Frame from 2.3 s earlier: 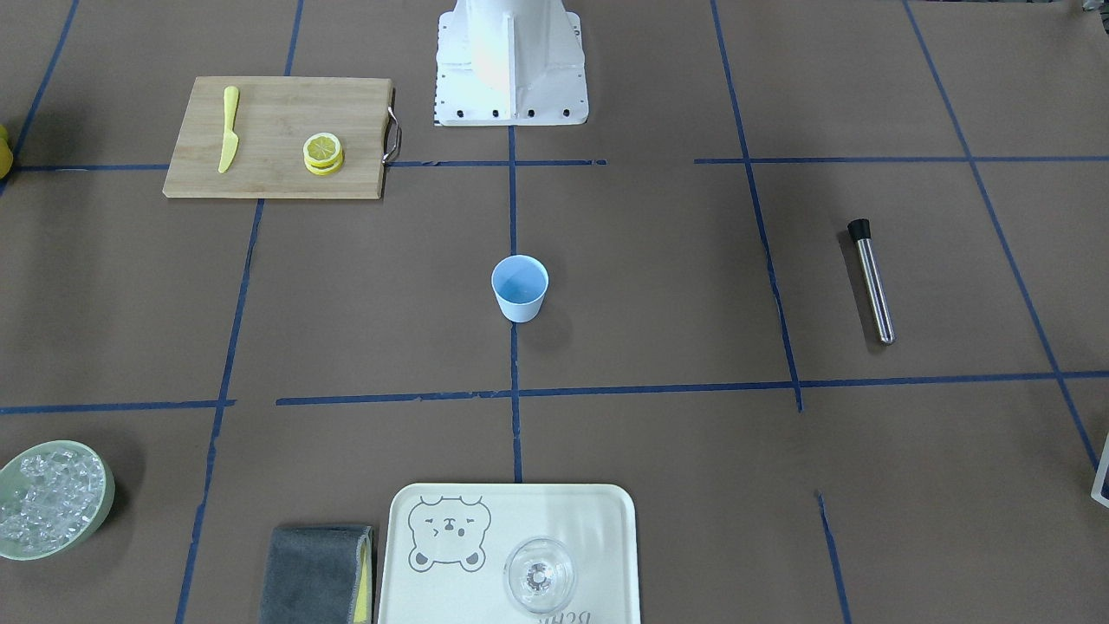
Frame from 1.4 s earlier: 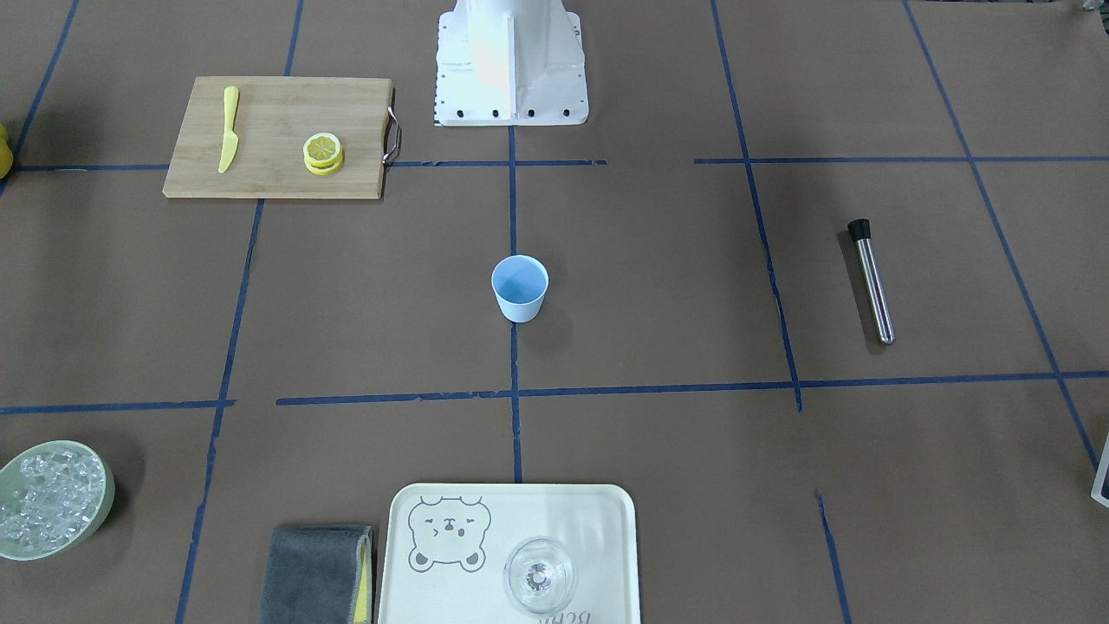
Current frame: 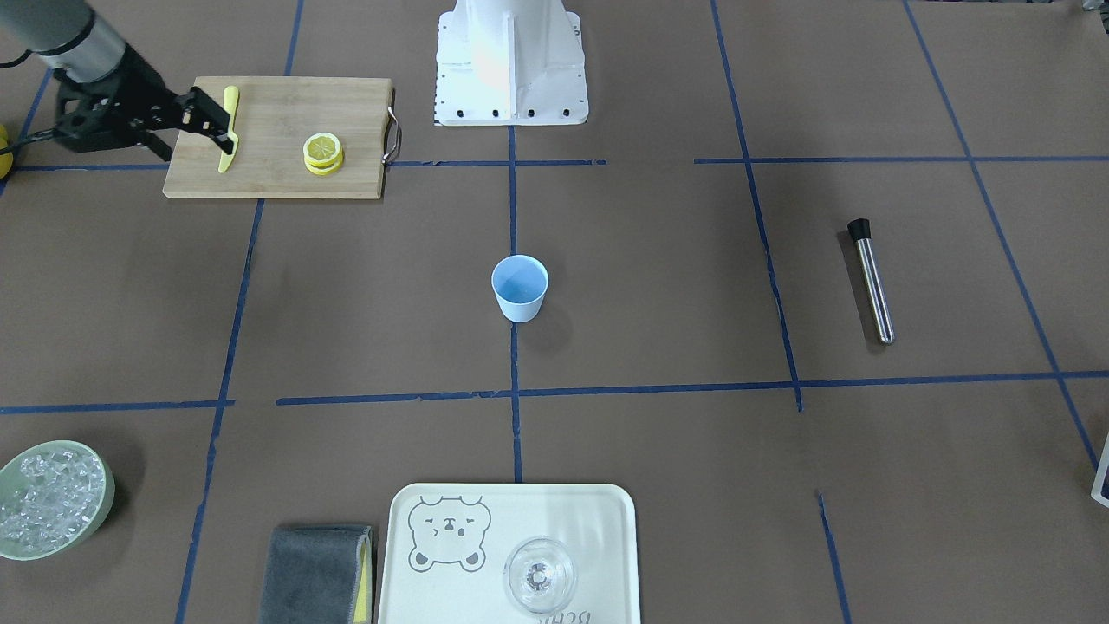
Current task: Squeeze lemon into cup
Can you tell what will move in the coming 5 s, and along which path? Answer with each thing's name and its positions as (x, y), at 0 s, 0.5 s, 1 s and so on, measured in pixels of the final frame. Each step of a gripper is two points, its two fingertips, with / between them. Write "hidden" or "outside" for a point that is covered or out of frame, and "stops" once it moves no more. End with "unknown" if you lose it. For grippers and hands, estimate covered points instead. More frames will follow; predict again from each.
robot's right gripper: (248, 144)/(191, 150) (320, 130)/(264, 132) (347, 142)/(291, 140) (356, 152)/(302, 149) (354, 157)/(303, 154) (344, 160)/(303, 157) (339, 160)/(303, 157) (335, 159)/(303, 157) (328, 157)/(303, 156) (324, 154)/(299, 152) (319, 148)/(293, 146)

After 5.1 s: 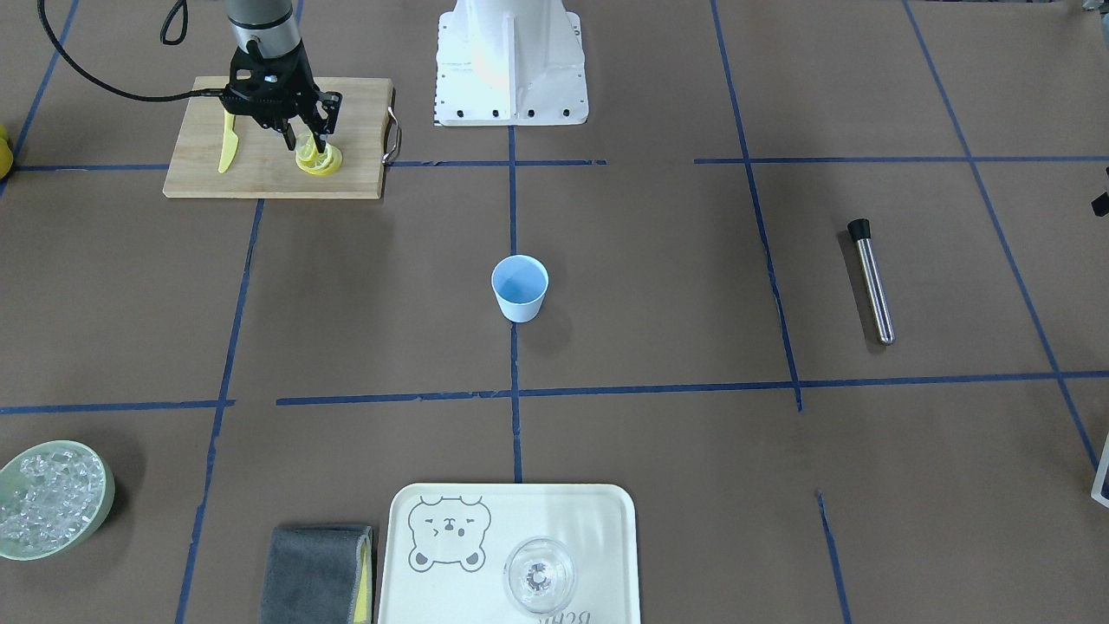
lemon slice: (312, 151) (343, 163) (373, 175) (411, 197) (456, 231) (500, 264) (515, 281) (520, 291) stops
robot's left gripper: outside/(1095, 211) outside/(1095, 211) outside/(1095, 210) outside/(1094, 207) outside/(1094, 207) outside/(1095, 206) outside/(1095, 206) outside/(1095, 206) outside/(1078, 217) (1036, 264)/(976, 244) (956, 294)/(899, 284)
robot's right gripper: (318, 148)/(292, 145) (331, 147)/(305, 145) (380, 168)/(353, 165) (434, 211)/(406, 207) (503, 260)/(474, 255) (526, 280)/(497, 273) (529, 279)/(494, 271) (533, 278)/(492, 269) (501, 273)/(450, 262) (324, 246)/(258, 243) (147, 238)/(71, 241)

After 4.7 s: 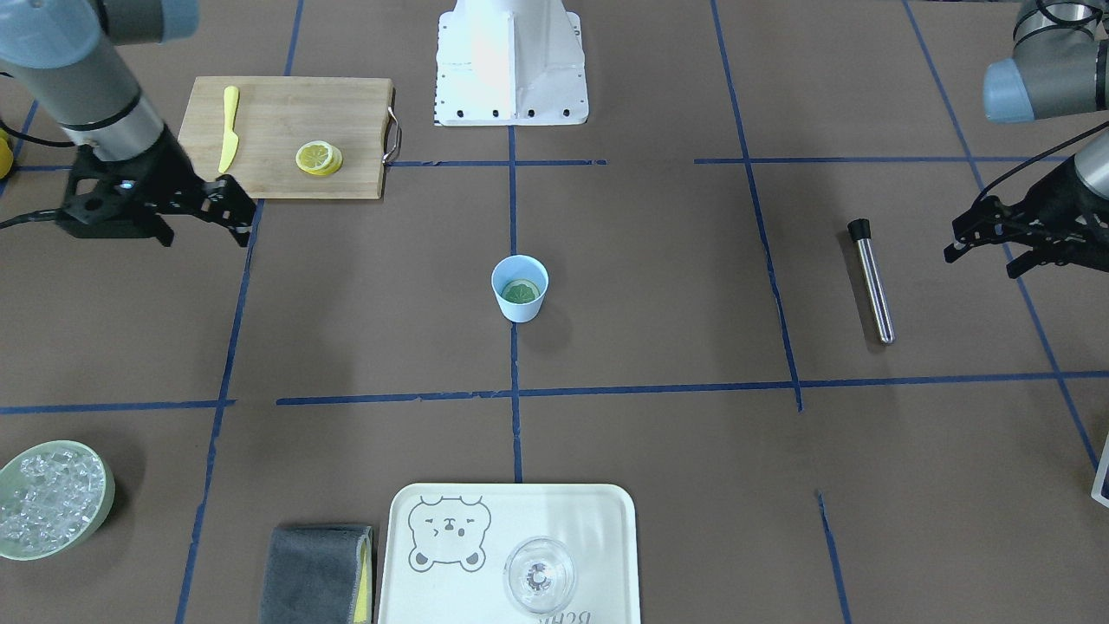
steel muddler with black tip: (870, 281) (870, 281) (870, 281) (873, 280) (860, 266) (789, 238) (647, 217) (520, 200) (523, 221) (526, 243) (527, 258)
robot's left gripper: (1005, 273)/(947, 257) (936, 301)/(881, 292) (914, 311)/(862, 304) (891, 315)/(869, 312) (875, 308)/(858, 304) (808, 264)/(789, 256) (614, 222)/(596, 207) (523, 205)/(503, 189) (538, 212)/(515, 200) (537, 238)/(514, 229) (536, 258)/(514, 250)
robot's right gripper: (248, 242)/(178, 242) (113, 233)/(36, 238) (98, 229)/(20, 234) (99, 227)/(21, 232) (102, 225)/(25, 231) (101, 222)/(24, 229) (101, 222)/(25, 228) (98, 215)/(23, 221) stops

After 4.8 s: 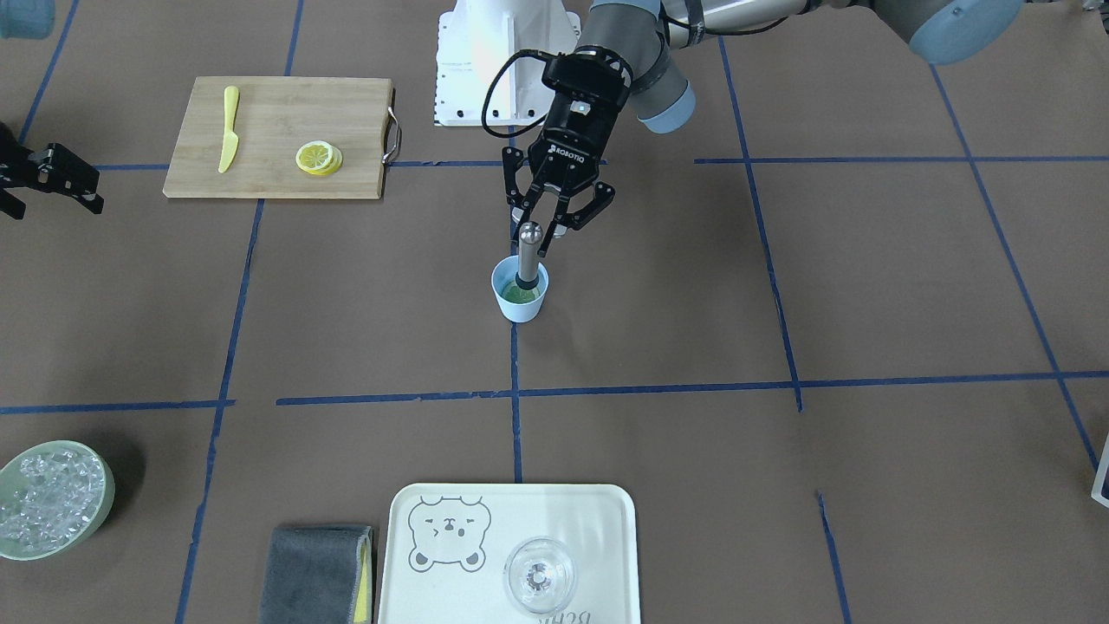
steel muddler with black tip: (529, 257) (523, 259) (518, 262) (513, 265) (498, 211) (543, 235) (617, 274) (697, 314) (796, 275) (836, 253) (844, 254)
robot's left gripper: (538, 252)/(516, 243) (530, 266)/(509, 258) (527, 268)/(506, 261) (514, 252)/(493, 244) (507, 185)/(482, 174) (542, 213)/(517, 204) (639, 293)/(616, 286) (738, 337)/(716, 328) (820, 303)/(798, 299) (856, 282)/(837, 282) (861, 286)/(844, 286)

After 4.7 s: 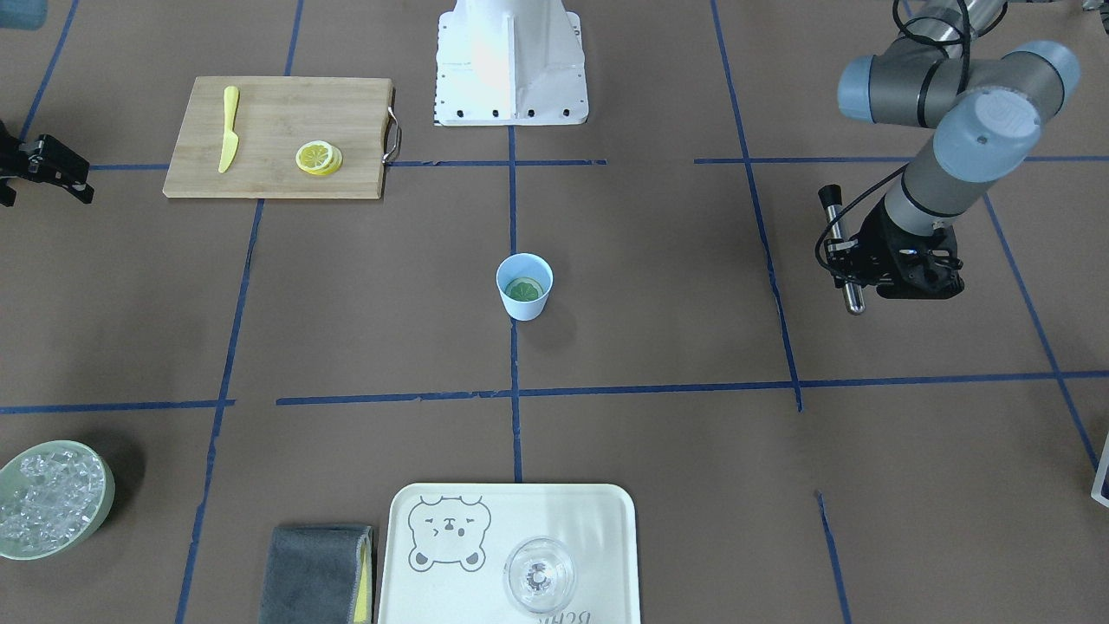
robot's left gripper: (859, 281)/(841, 281) (861, 291)/(843, 292) (862, 299)/(844, 299) (864, 300)/(847, 300) (865, 300)/(847, 300) (871, 300)/(842, 300) (946, 298)/(882, 294) (1092, 252)/(1024, 238) outside/(1082, 203) outside/(1107, 189) outside
robot's right gripper: (86, 197)/(15, 199) (86, 196)/(15, 198) (87, 195)/(15, 198) (88, 194)/(17, 197) (89, 193)/(17, 196) (89, 193)/(18, 196) (58, 192)/outside outside outside stops

